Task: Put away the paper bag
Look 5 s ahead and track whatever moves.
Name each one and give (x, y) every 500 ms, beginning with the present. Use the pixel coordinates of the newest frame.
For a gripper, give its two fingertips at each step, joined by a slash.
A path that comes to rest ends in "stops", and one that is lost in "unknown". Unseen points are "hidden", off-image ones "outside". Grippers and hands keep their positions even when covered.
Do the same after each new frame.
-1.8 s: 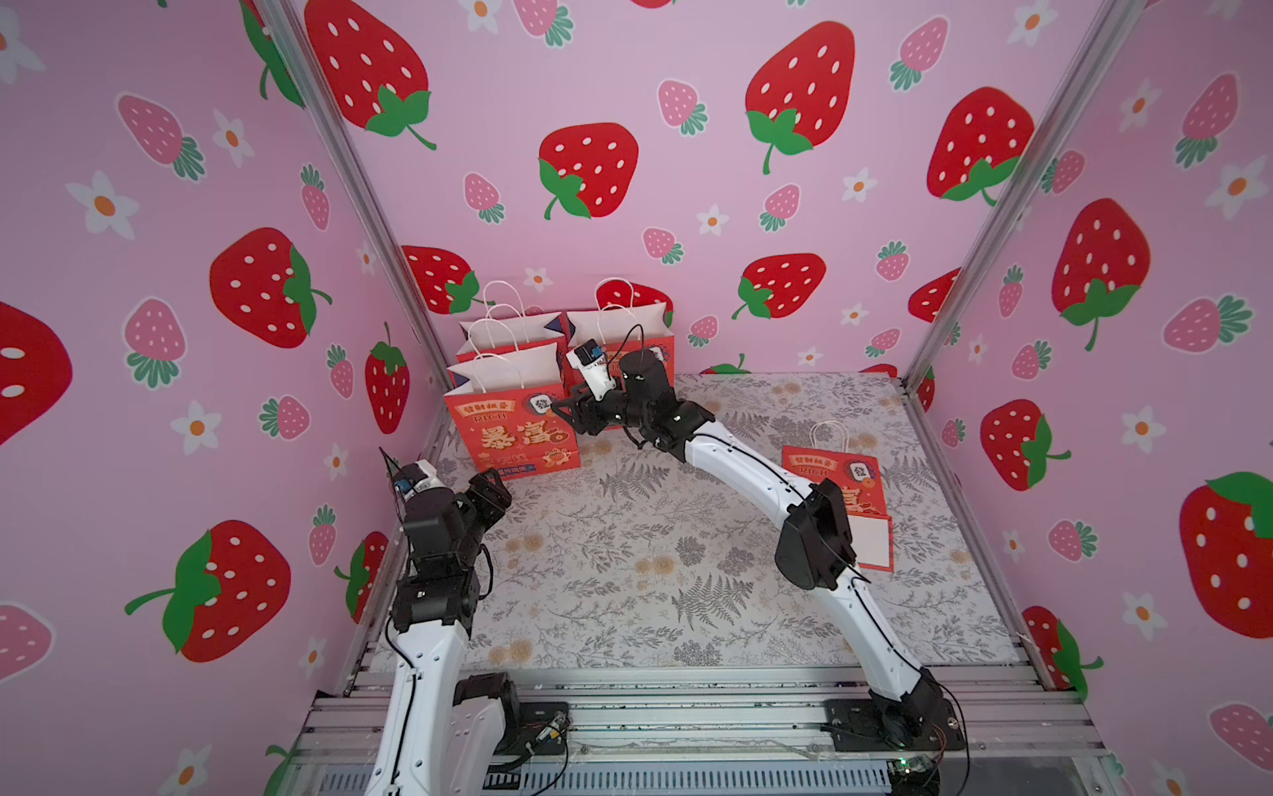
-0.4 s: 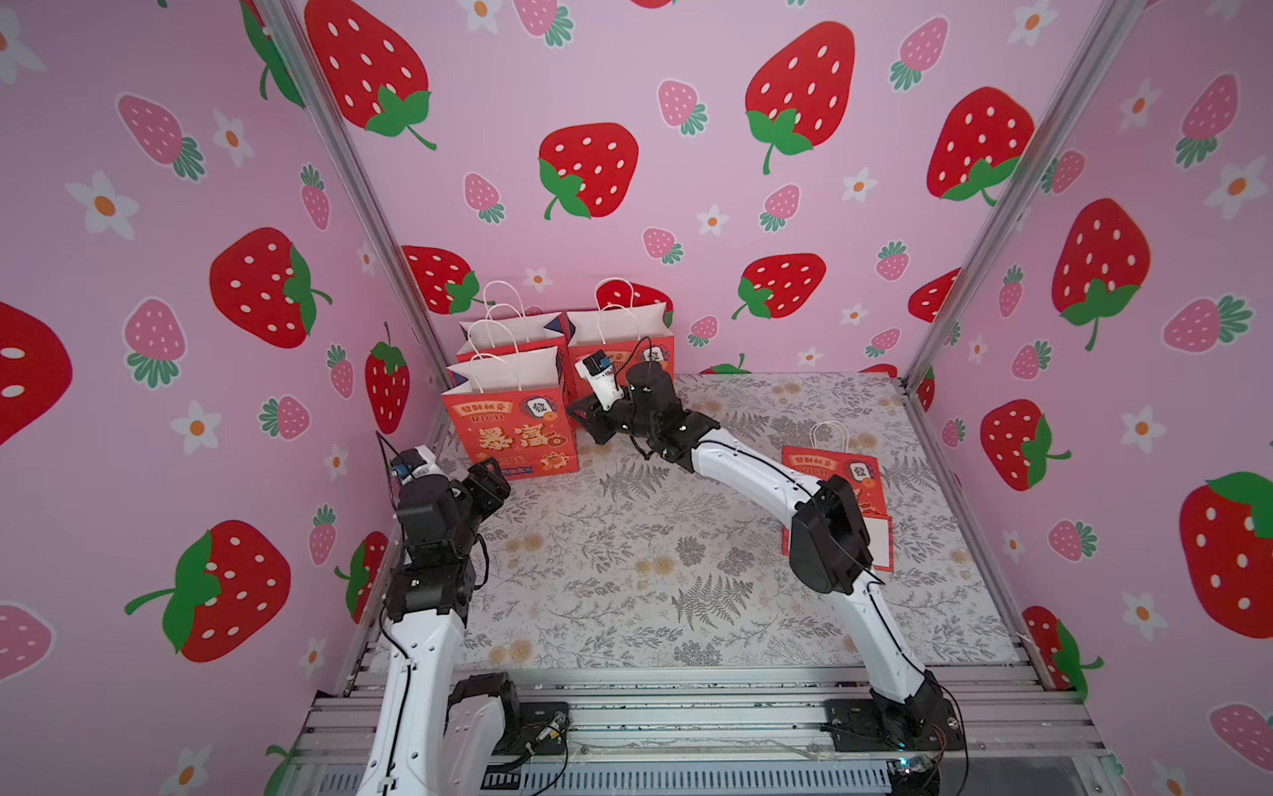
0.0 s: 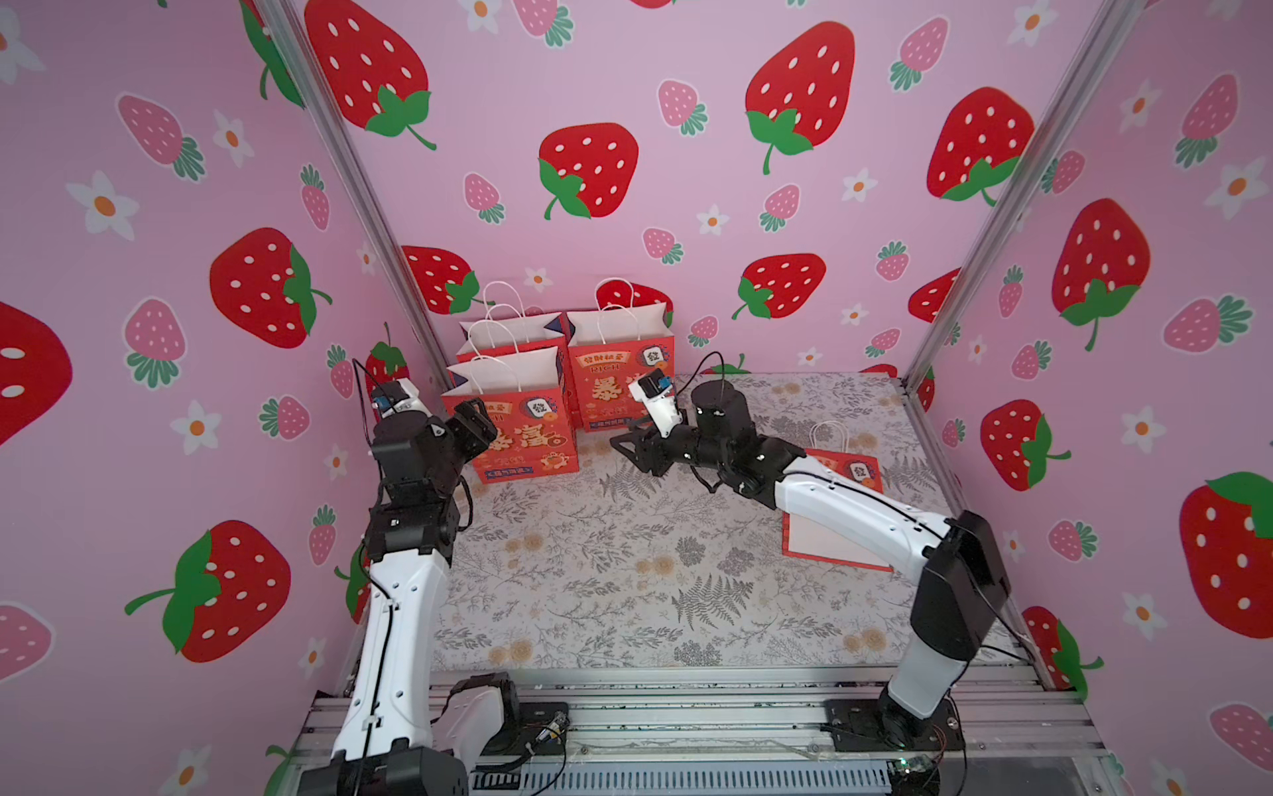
red paper bag with white handles: (511, 418) (511, 418) (517, 418) (587, 458) (652, 494) (652, 494) (650, 490) (642, 491) (642, 493) (676, 497) (704, 497)
robot's left gripper: (445, 424)/(479, 401) (449, 399)/(481, 381) (484, 376)/(490, 373) (550, 382)/(550, 382) (632, 451)/(633, 451) (636, 456)/(637, 456) (632, 458)/(636, 460) (621, 456)/(639, 461) (580, 456)/(603, 461) (557, 455)/(580, 456) (593, 459)/(621, 462)
robot's right gripper: (610, 442)/(626, 426) (656, 487)/(673, 469) (668, 499)/(684, 483) (686, 495)/(701, 479) (709, 495)/(729, 478) (733, 495)/(754, 476) (703, 475)/(719, 460) (690, 461)/(698, 451) (695, 465)/(696, 464) (741, 479)/(742, 478) (782, 484)/(782, 483)

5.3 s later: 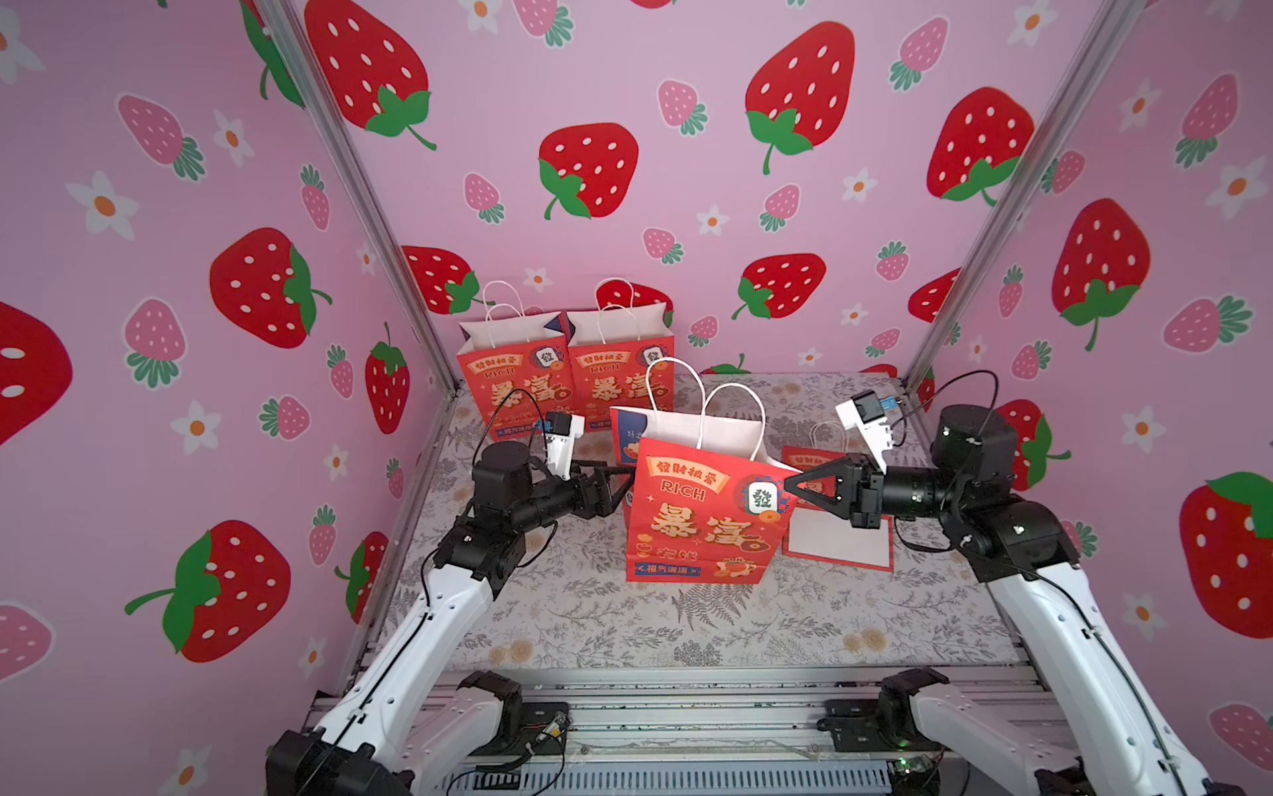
red paper bag with white handles: (700, 499) (697, 502) (695, 498) (697, 491) (697, 485) (702, 480) (698, 484) (711, 496) (733, 498) (746, 497) (748, 512)
robot's left gripper: (607, 465)/(636, 472) (629, 460)/(642, 467) (642, 463)/(643, 463) (641, 454)/(642, 454) (635, 450)/(636, 450) (637, 443)/(637, 443) (651, 445)/(651, 445) (653, 449)/(657, 451) (648, 447)/(654, 465) (618, 455)/(638, 489) (640, 457)/(659, 483)
robot's right gripper: (787, 484)/(787, 483) (784, 480)/(784, 479) (784, 468)/(785, 464) (779, 479)/(780, 466) (791, 493)/(804, 472) (769, 495)/(778, 480) (736, 496)/(740, 487) (754, 491)/(756, 487) (786, 487)/(786, 486) (799, 486)/(799, 485) (802, 498)/(801, 497)

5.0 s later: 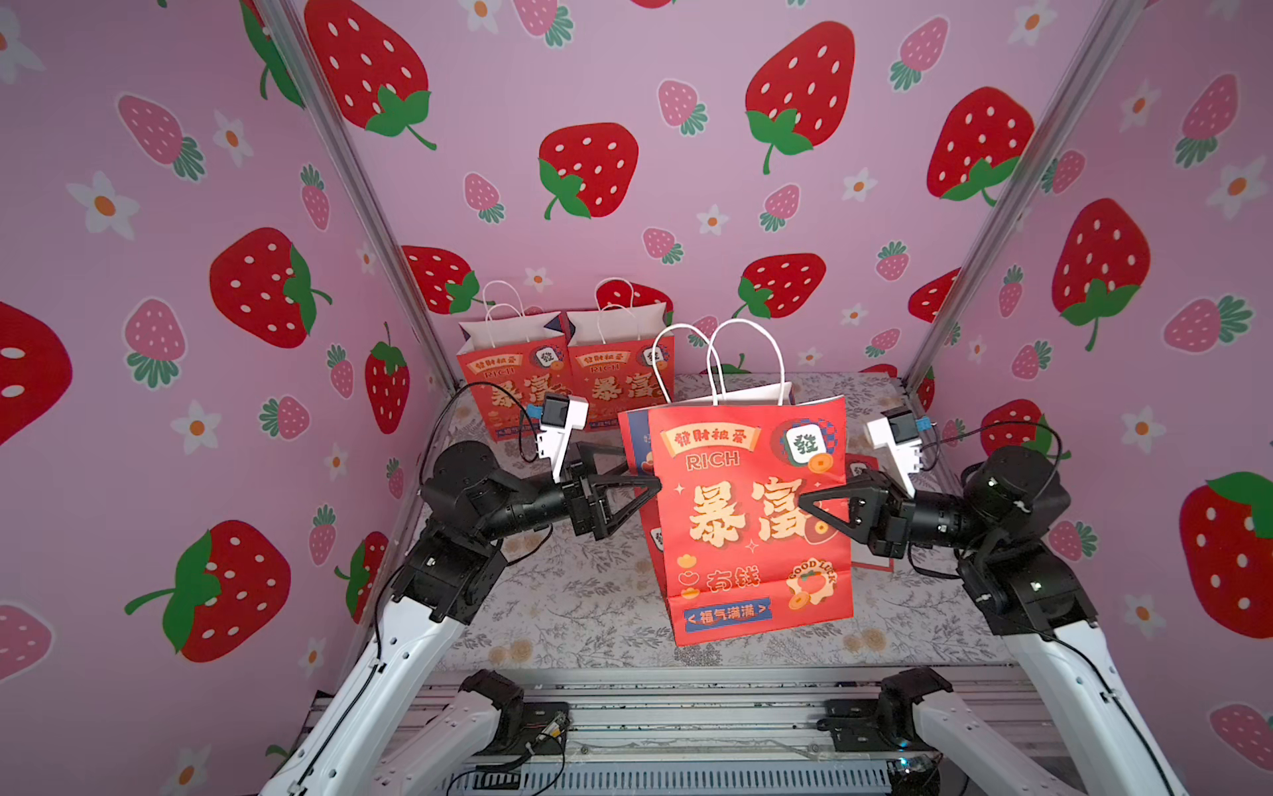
red paper bag with white handles: (748, 513) (742, 509) (731, 522) (734, 517) (729, 517) (714, 515) (706, 501) (699, 488) (695, 480) (692, 474) (694, 489)
robot's left gripper: (641, 456)/(659, 483) (674, 460)/(684, 485) (686, 466)/(692, 475) (689, 467)/(694, 476) (692, 470)/(693, 473) (685, 480)/(685, 480) (667, 467)/(667, 467) (666, 442)/(666, 442) (670, 429)/(670, 430) (676, 417)/(675, 417) (681, 433)/(681, 433)
robot's right gripper: (802, 499)/(801, 497) (792, 498)/(792, 496) (772, 508)/(773, 507) (778, 502)/(779, 501) (774, 501)/(775, 500) (771, 510)/(786, 487) (793, 505)/(814, 488) (771, 524)/(779, 515) (753, 544)/(754, 521) (729, 544)/(732, 522) (732, 528)/(736, 507)

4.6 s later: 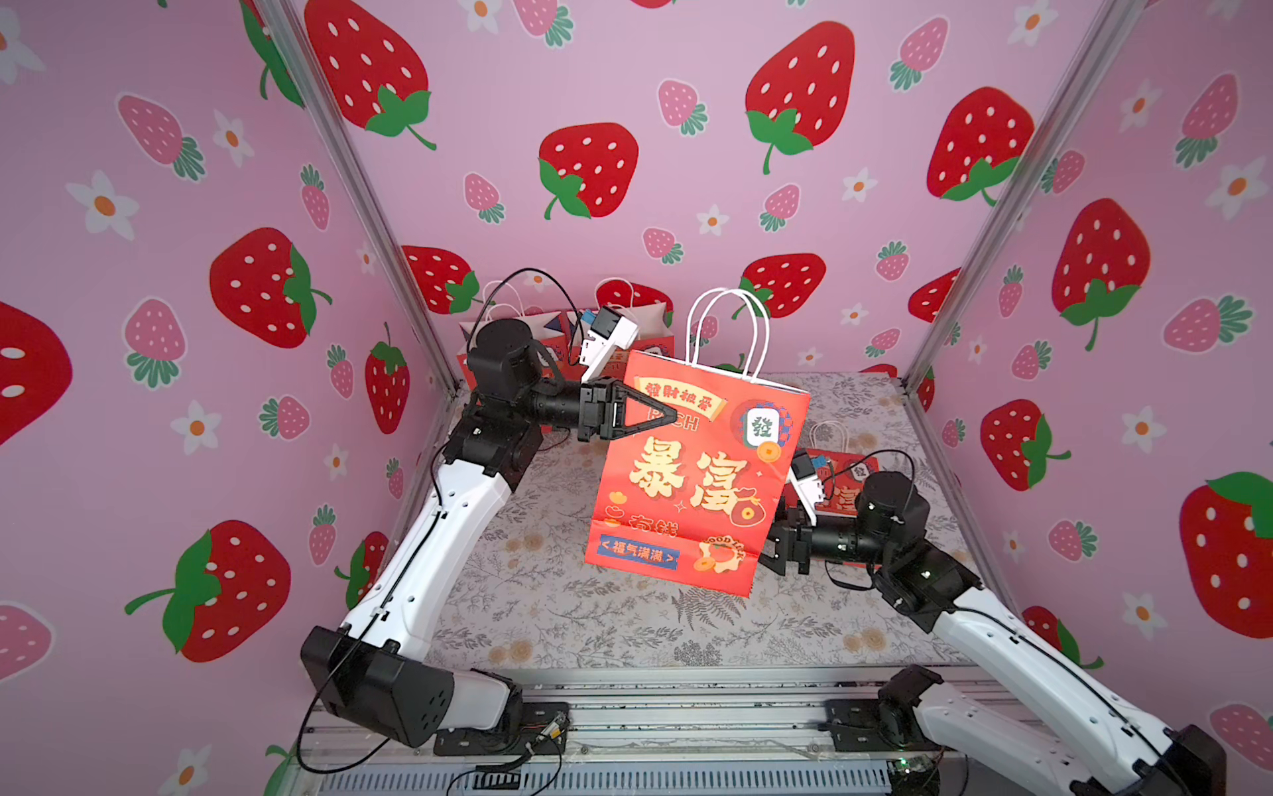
red paper bag with white handles: (692, 474) (695, 491) (699, 508) (703, 521) (703, 511) (721, 510) (731, 497) (727, 498) (727, 467) (739, 445) (734, 468)
robot's left gripper: (677, 416)/(676, 417) (680, 437)/(680, 437) (679, 453)/(679, 453) (679, 464)/(679, 465) (677, 462)/(677, 463) (692, 464)/(692, 464) (698, 451)/(698, 453) (699, 457)/(698, 458) (642, 432)/(667, 460) (632, 441)/(656, 461) (674, 465)/(686, 487)
robot's right gripper: (729, 540)/(732, 520) (734, 525)/(738, 504) (742, 507)/(747, 482) (775, 483)/(779, 455) (802, 504)/(779, 466) (788, 501)/(765, 463) (766, 465)/(757, 443) (764, 457)/(760, 447) (753, 406)/(753, 405) (767, 404)/(766, 404) (757, 424)/(756, 424)

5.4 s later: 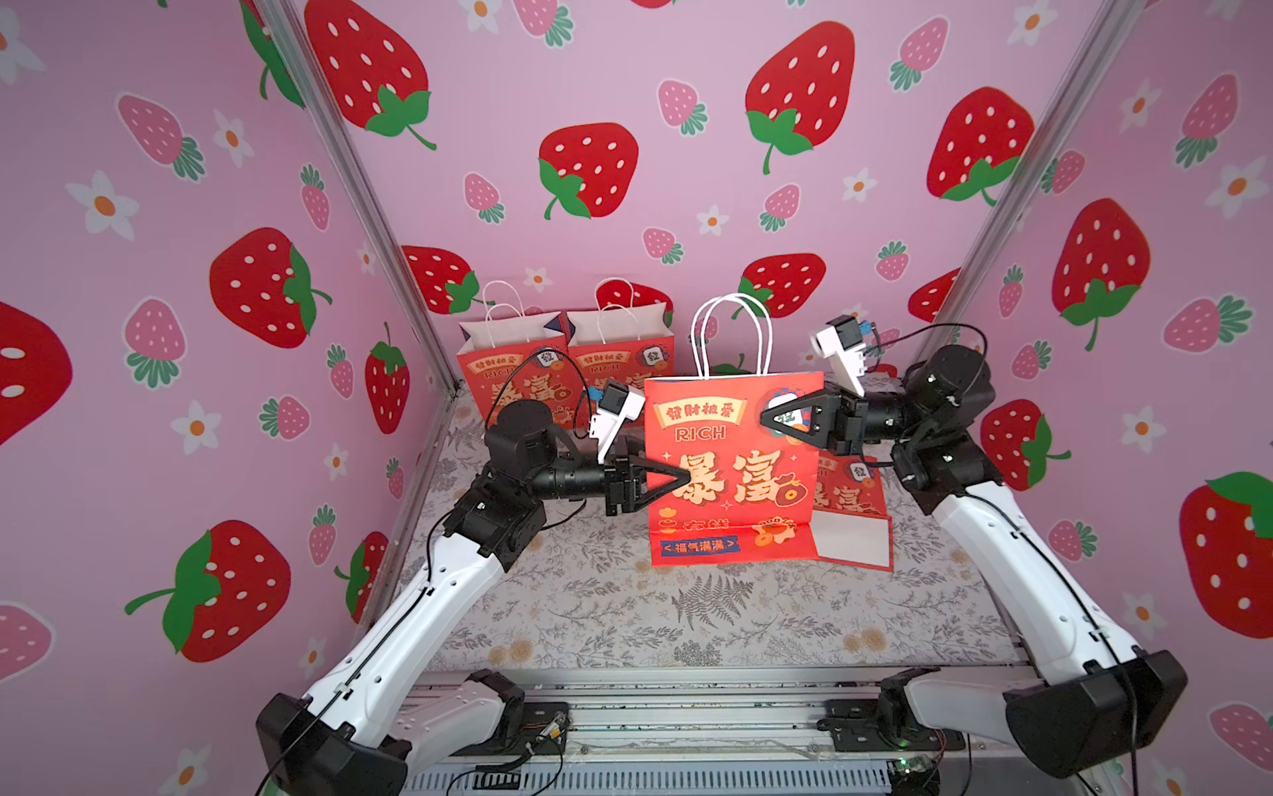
red paper bag with white handles: (732, 468) (725, 455) (720, 446) (723, 446) (728, 447) (727, 436) (726, 425) (742, 403) (770, 386) (730, 398) (722, 404)
robot's left gripper: (684, 463)/(689, 478) (690, 455)/(690, 456) (687, 452)/(687, 453) (685, 450)/(685, 451) (689, 465)/(693, 472) (691, 467)/(692, 467) (692, 459)/(692, 460) (627, 433)/(663, 455) (633, 446)/(662, 460) (643, 433)/(668, 448) (652, 430)/(667, 443)
robot's right gripper: (763, 417)/(762, 415) (761, 401)/(759, 400) (763, 431)/(754, 418) (764, 439)/(761, 434) (768, 437)/(768, 435) (770, 455)/(765, 444) (766, 450)/(765, 449) (771, 428)/(771, 427) (789, 408)/(790, 408) (761, 410)/(761, 410) (743, 431)/(742, 430)

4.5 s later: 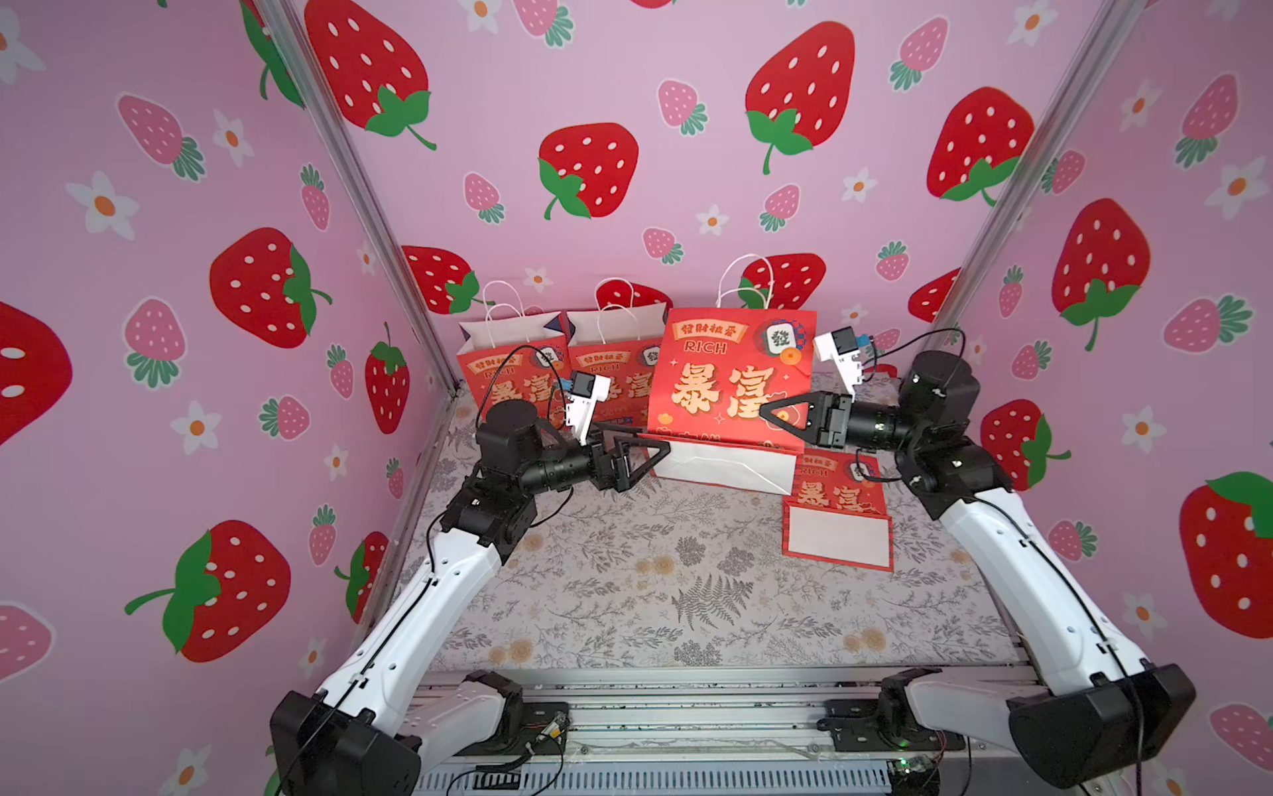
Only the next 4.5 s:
red paper bag with white handles: (730, 398) (722, 404) (713, 410) (706, 410) (701, 406) (700, 419) (700, 441) (708, 464) (719, 478) (724, 480)
robot's left gripper: (643, 433)/(668, 448) (652, 430)/(667, 443) (660, 438)/(661, 439) (658, 434)/(659, 435) (656, 432)/(657, 432) (657, 431)/(665, 440) (663, 440)/(664, 440) (685, 481)/(686, 481) (708, 475)/(709, 475) (723, 481)/(724, 480)
robot's right gripper: (761, 410)/(761, 410) (743, 431)/(742, 430) (755, 443)/(746, 429) (731, 446)/(729, 430) (729, 437)/(729, 434) (727, 436)/(728, 435) (732, 448)/(738, 429) (786, 434)/(818, 412) (813, 434)/(851, 417) (815, 435)/(851, 419)

